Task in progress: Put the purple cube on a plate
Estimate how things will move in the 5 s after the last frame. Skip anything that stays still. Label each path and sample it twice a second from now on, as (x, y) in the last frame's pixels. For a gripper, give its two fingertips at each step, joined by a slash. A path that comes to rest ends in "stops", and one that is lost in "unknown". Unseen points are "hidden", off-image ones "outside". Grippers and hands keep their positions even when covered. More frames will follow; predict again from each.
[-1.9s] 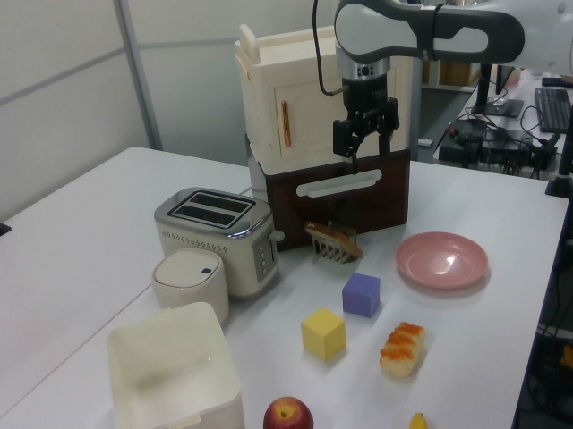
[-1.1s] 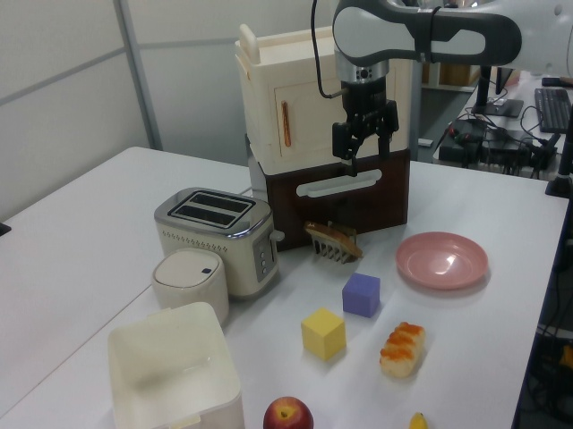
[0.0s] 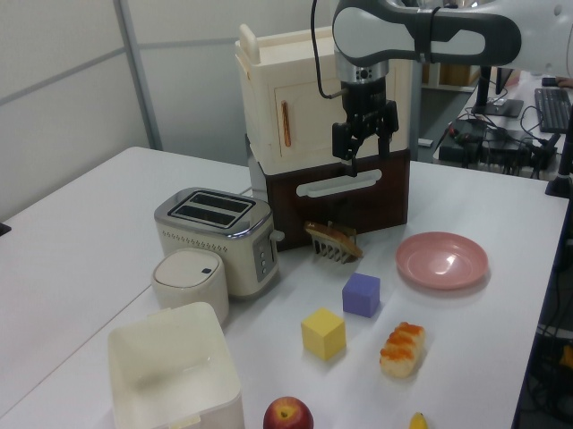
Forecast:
gripper: (384, 158)/(353, 175) (381, 161)/(351, 179) (381, 162)/(351, 179) (381, 162)/(351, 180) (381, 162)/(351, 180) (375, 168)/(345, 186) (366, 174)/(338, 193) (360, 186)/(332, 206) (355, 221)/(332, 243) (360, 237)/(339, 261) (359, 267)/(340, 291)

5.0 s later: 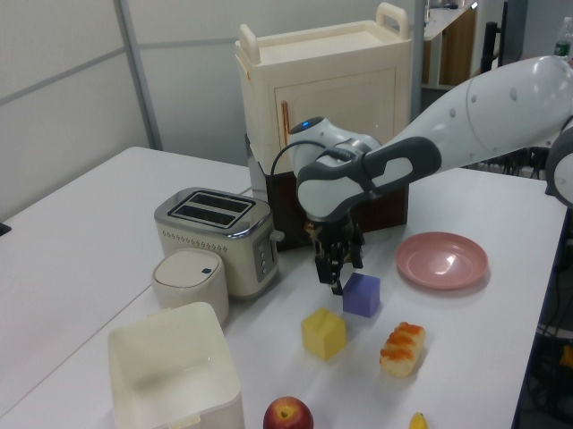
purple cube: (361, 295) (361, 295) (363, 299) (377, 320) (369, 329) (369, 329) (369, 329) (369, 329) (369, 329) (397, 277) (435, 237)
gripper: (358, 269)/(339, 294) (356, 273)/(338, 298) (356, 276)/(338, 300) (353, 287)/(345, 299) (372, 259)/(361, 277) (387, 252)/(375, 276) (389, 267)/(379, 292) (376, 293)/(365, 321) (371, 314)/(359, 342) (392, 281)/(386, 297) (446, 212)/(441, 225)

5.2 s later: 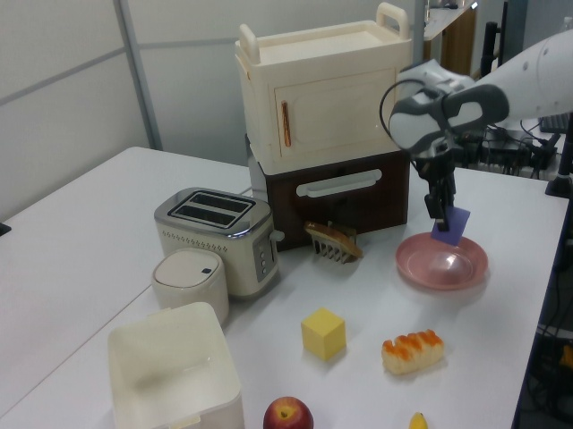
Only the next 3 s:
purple cube: (450, 225) (439, 245) stops
gripper: (451, 217)/(445, 229) (441, 235)/(433, 250) (434, 209)/(421, 230) (404, 175)/(379, 195) (380, 176)/(351, 198) (382, 167)/(353, 188) (373, 176)/(343, 194)

